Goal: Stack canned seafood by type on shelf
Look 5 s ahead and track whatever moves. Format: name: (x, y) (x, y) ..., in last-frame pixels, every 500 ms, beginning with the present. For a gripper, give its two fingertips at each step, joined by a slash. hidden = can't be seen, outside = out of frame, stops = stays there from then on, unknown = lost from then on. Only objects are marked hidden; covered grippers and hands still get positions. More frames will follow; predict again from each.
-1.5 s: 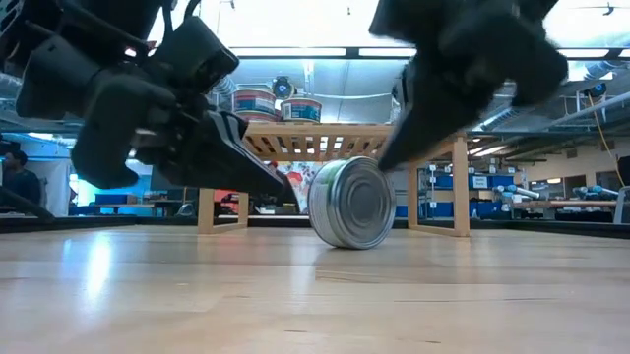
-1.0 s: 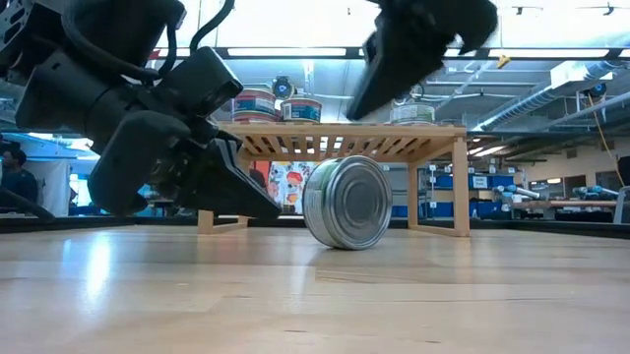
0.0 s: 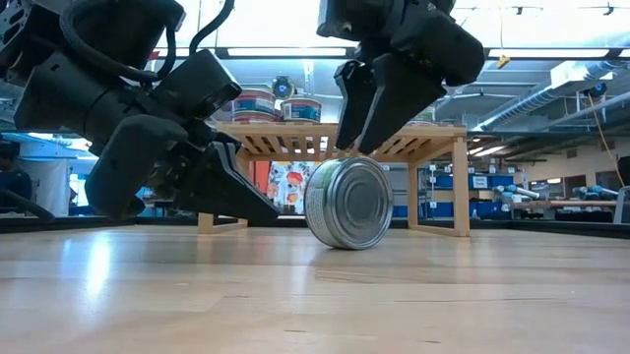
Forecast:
green-labelled silver can: (349, 203) (351, 203) (352, 203) (351, 170) (345, 42) (362, 92) (367, 113) (368, 116) (367, 118) stops
robot's right gripper: (364, 150)/(340, 146) (362, 175)/(337, 171) (363, 185)/(342, 182) (359, 155)/(345, 154) (346, 40)/(344, 28) (360, 85)/(360, 76) (365, 108)/(364, 98) (364, 116)/(362, 100) (365, 123)/(362, 107) (362, 126)/(360, 112) (358, 114)/(356, 102)

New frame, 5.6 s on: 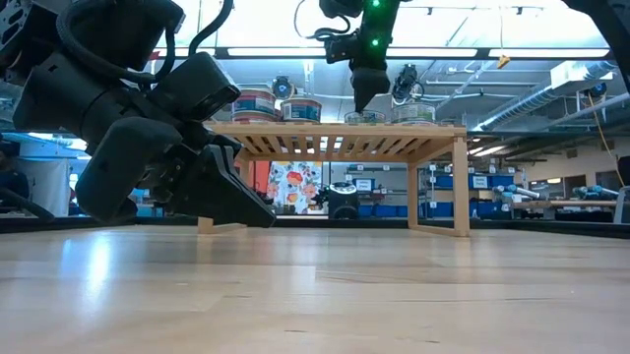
robot's left gripper: (270, 223)/(270, 224) (270, 223)/(270, 224) (267, 222)/(267, 222) (280, 198)/(280, 198) (289, 131)/(289, 131) (294, 99)/(294, 99) (250, 75)/(249, 74) (215, 77)/(215, 76) (191, 78)/(191, 78) (174, 101)/(173, 101) (175, 100)/(175, 100)
robot's right gripper: (357, 110)/(356, 101) (361, 83)/(361, 82) (359, 65)/(359, 65) (386, 53)/(386, 53) (416, 72)/(416, 73) (458, 77)/(457, 77) (478, 83)/(477, 83) (485, 91)/(484, 92) (495, 87)/(495, 87) (502, 93)/(501, 93) (483, 103)/(483, 103)

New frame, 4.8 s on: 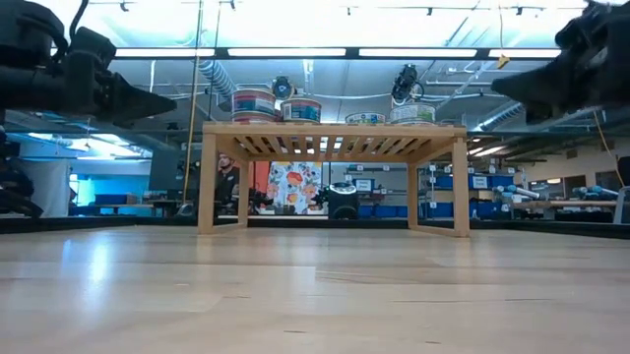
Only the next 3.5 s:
robot's right gripper: (491, 86)/(491, 86) (479, 111)/(479, 111) stops

